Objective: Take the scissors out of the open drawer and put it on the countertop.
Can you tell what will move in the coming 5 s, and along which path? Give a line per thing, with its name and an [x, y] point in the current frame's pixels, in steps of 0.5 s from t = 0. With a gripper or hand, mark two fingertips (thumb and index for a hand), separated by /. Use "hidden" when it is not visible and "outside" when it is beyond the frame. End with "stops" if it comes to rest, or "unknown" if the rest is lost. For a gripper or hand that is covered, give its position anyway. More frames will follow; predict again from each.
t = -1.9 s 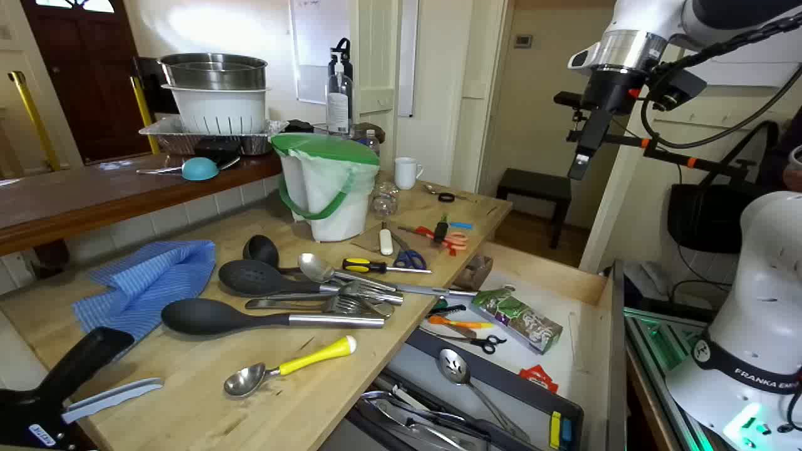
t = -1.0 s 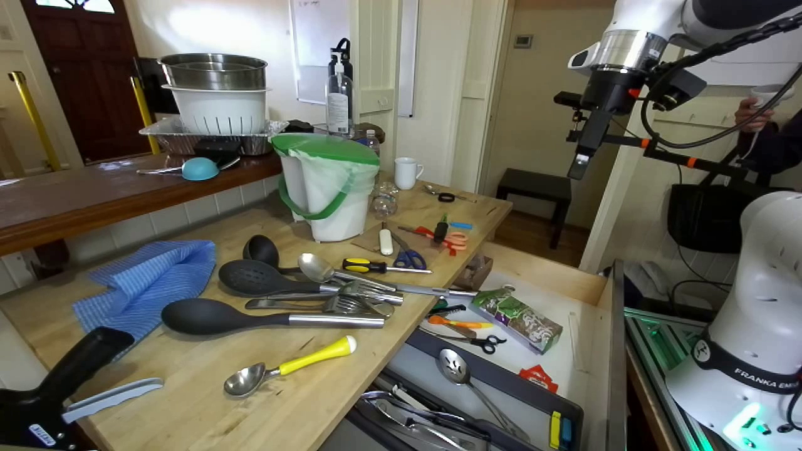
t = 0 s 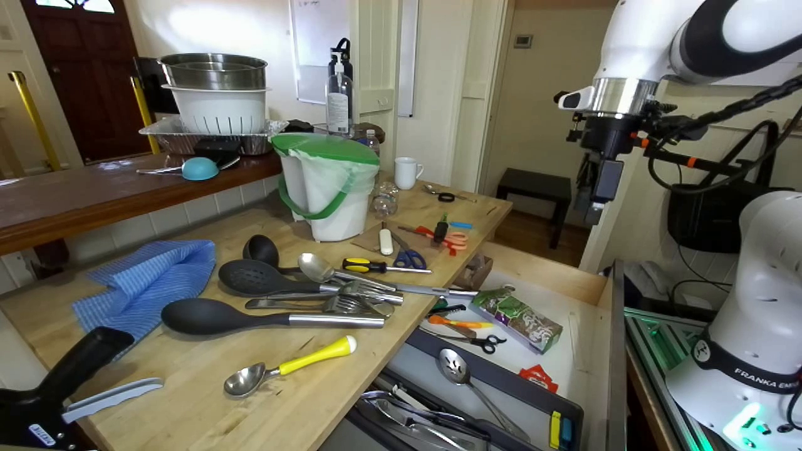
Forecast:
operator's hand: outside outside outside [774, 142]/[760, 151] [800, 150]/[789, 159] outside outside outside outside outside outside
gripper: [578, 210]/[588, 223] [549, 211]/[554, 232] [543, 215]/[547, 236] [509, 238]/[516, 259] [506, 292]/[517, 318] [493, 287]/[504, 314] [468, 282]/[472, 310] [477, 302]/[471, 327] [492, 335]/[482, 361] [491, 333]/[480, 358] [493, 324]/[490, 351]

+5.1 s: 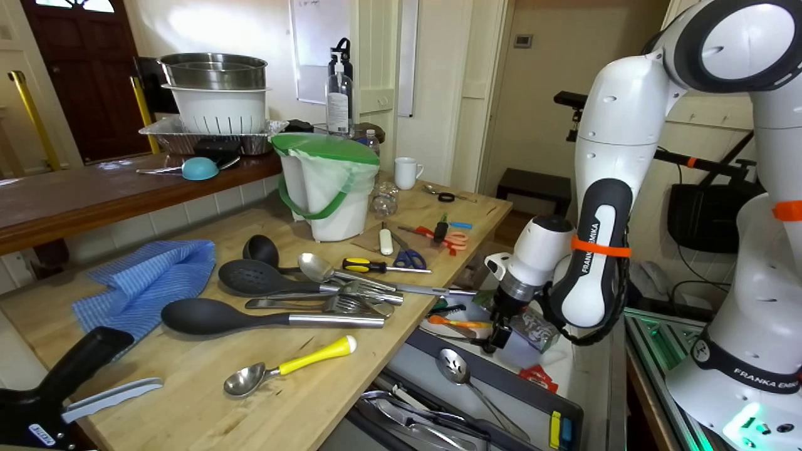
gripper: [492, 322]/[490, 349] [488, 329]/[490, 358] [488, 325]/[488, 352] [485, 329]/[482, 346] [480, 340]/[479, 342] [478, 336]/[477, 346] [478, 324]/[480, 351] [484, 318]/[486, 345] [488, 323]/[487, 349] [490, 325]/[487, 352] [484, 335]/[482, 355]

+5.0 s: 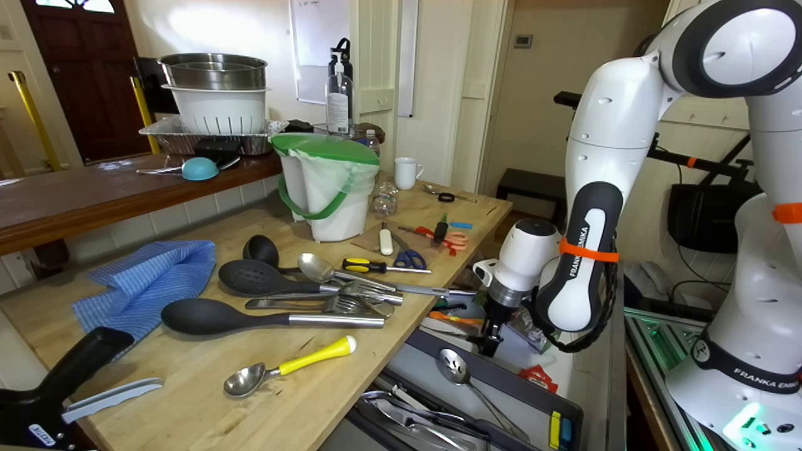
black-handled scissors: [477, 342] [479, 343] [480, 343] [480, 343] [480, 343] [480, 343] [480, 343] [480, 343] [480, 343] [481, 345] [489, 354]
gripper: [484, 335]/[482, 355] [482, 335]/[481, 353] [490, 351]/[490, 352] [480, 326]/[478, 331] [492, 320]/[480, 337] [494, 317]/[476, 336] [491, 317]/[471, 335] [487, 327]/[469, 344] [481, 338]/[469, 348] [478, 338]/[472, 342] [481, 349]/[477, 354]

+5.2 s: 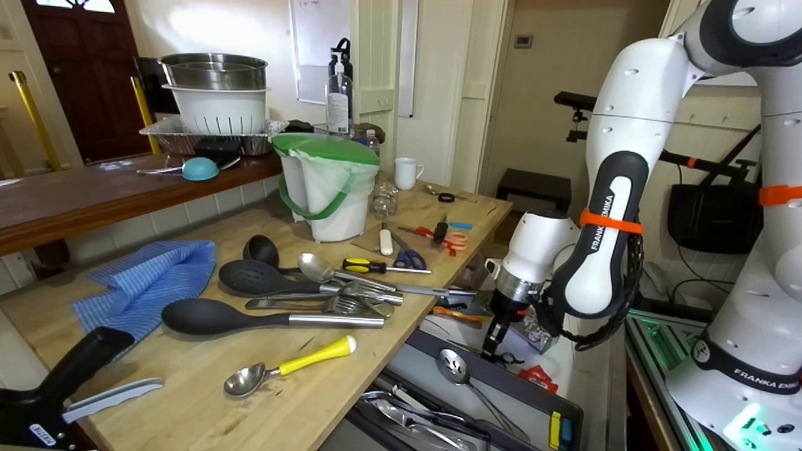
black-handled scissors: [493, 357] [509, 343] [525, 330] [544, 295] [515, 223] [476, 183] [453, 177] [453, 189] [456, 204] [450, 213] [450, 213]
operator's hand: outside outside outside outside outside outside [652, 103]/[635, 111] [647, 119]/[630, 126] [655, 132]/[638, 137] [662, 132]/[644, 137] outside
gripper: [488, 353]/[485, 359] [490, 311]/[487, 316] [521, 325]/[522, 333] [545, 297]/[551, 307] [510, 212]/[514, 222] [471, 170]/[470, 175] [449, 178]/[445, 180] [457, 189]/[452, 189] [459, 203]/[454, 204] [455, 210]/[442, 212] [485, 191]/[468, 202]

